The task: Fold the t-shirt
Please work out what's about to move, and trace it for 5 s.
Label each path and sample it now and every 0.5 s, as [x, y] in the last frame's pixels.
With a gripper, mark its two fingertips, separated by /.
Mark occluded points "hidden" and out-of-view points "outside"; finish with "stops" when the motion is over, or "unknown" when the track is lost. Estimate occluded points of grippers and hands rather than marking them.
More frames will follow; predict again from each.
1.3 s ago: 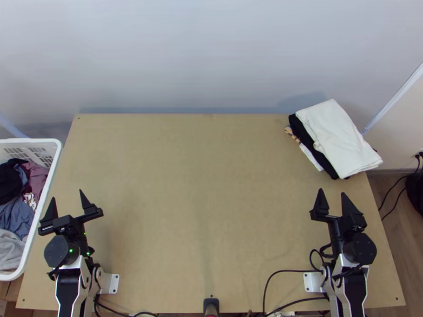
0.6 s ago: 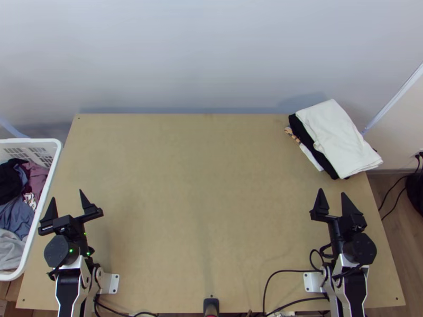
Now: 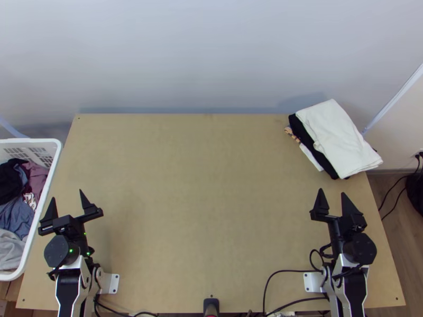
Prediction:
robot's left gripper: [70, 191]/[70, 191] [70, 191]/[70, 191] [70, 191]/[70, 191] [73, 191]/[73, 191] [77, 192]/[77, 192] [37, 170]/[37, 170] [7, 187]/[7, 187] outside outside outside outside

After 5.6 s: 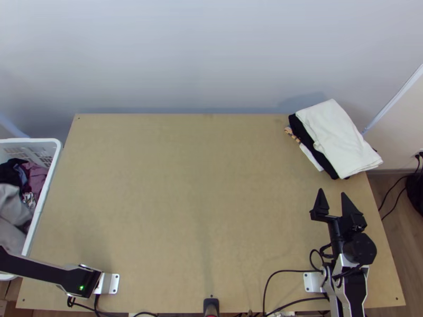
light grey t-shirt: [8, 221] [18, 175] [53, 151] [123, 169] [170, 188] [183, 194] [177, 186] [175, 187] stops
robot's left gripper: outside outside [19, 97]/[19, 97] [145, 143]/[145, 143] [225, 176]/[225, 176] [244, 169]/[244, 169] [185, 151]/[185, 151] [158, 164]/[158, 164] [127, 152]/[127, 152] [82, 145]/[82, 145] [52, 164]/[52, 164]

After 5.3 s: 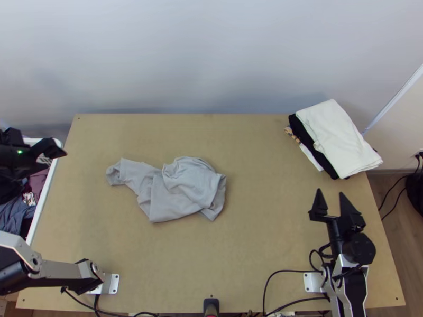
light grey t-shirt: [173, 188] [173, 188] [173, 188] [173, 188] [173, 188] [173, 188] [174, 187] [180, 184] [184, 183] stops
robot's left gripper: [59, 158]/[59, 158] [95, 143]/[95, 143] [106, 149]/[106, 149] [105, 150]/[105, 150] [100, 151]/[100, 151] [97, 151]/[97, 151] [94, 152]/[94, 152] [108, 175]/[108, 175] [116, 182]/[116, 182] [125, 182]/[125, 182] [127, 183]/[127, 183]
robot's right gripper: [329, 190]/[329, 190] [310, 190]/[310, 190] [283, 165]/[283, 165] [250, 184]/[250, 184] [236, 183]/[236, 183] [224, 182]/[224, 182] [221, 178]/[221, 178] [241, 161]/[241, 161] stops

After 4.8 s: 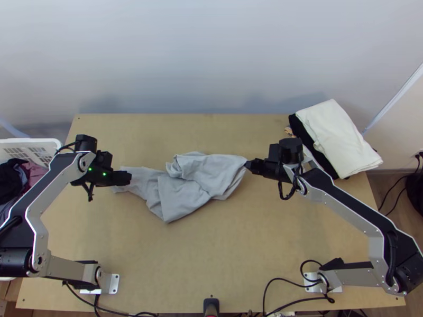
light grey t-shirt: [184, 183] [184, 183] [186, 177] [186, 153] [177, 119] [181, 122] [180, 111] [191, 136] [202, 188] [195, 200] [195, 186]
robot's left gripper: [125, 182]/[125, 182] [128, 183]/[128, 183] [124, 179]/[124, 179] [95, 148]/[95, 148] [44, 106]/[67, 90] [36, 111]/[58, 91] outside outside [56, 158]/[62, 153] [97, 160]/[115, 148] [113, 132]/[129, 120]
robot's right gripper: [244, 161]/[244, 161] [244, 161]/[244, 161] [252, 158]/[252, 158] [274, 143]/[274, 143] [300, 75]/[300, 75] [307, 67]/[307, 67] [360, 41]/[360, 41] outside [321, 128]/[321, 128] [280, 133]/[280, 133] [283, 120]/[283, 120]

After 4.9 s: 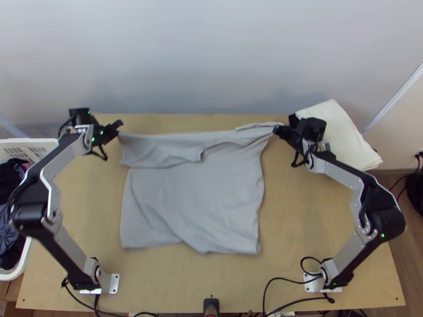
robot's left gripper: [110, 137]/[126, 125] [129, 123]/[129, 123] [111, 117]/[111, 117] [90, 134]/[90, 134] [82, 160]/[82, 160] [86, 171]/[86, 171] [86, 176]/[86, 176] [85, 176]/[85, 176] [81, 176]/[81, 176] [78, 176]/[78, 176] [83, 183]/[83, 183]
robot's right gripper: [282, 124]/[282, 124] [285, 115]/[285, 115] [285, 96]/[285, 96] [239, 115]/[239, 115] [195, 140]/[195, 140] [180, 148]/[180, 148] [177, 154]/[177, 154] [175, 154]/[175, 154] stops

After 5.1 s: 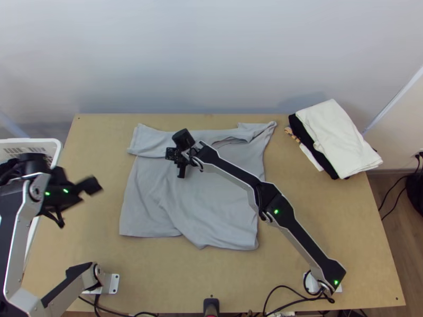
light grey t-shirt: [196, 183] [196, 183] [196, 184] [196, 184] [198, 184] [201, 176] [193, 137] [217, 87] [218, 145] [211, 173] [204, 200]
robot's left gripper: [92, 192]/[92, 192] [115, 225]/[115, 225] [121, 226]/[121, 226] [124, 228]/[124, 228] [119, 215]/[119, 215] [97, 168]/[97, 168] [53, 110]/[84, 102] outside/[28, 55] outside outside [53, 178]/[71, 171]
robot's right gripper: [174, 152]/[174, 152] [177, 146]/[177, 146] [179, 138]/[179, 138] [181, 138]/[181, 138] [196, 128]/[196, 128] [252, 108]/[252, 108] [307, 85]/[307, 85] [388, 37]/[388, 37] outside outside [338, 150]/[338, 150]

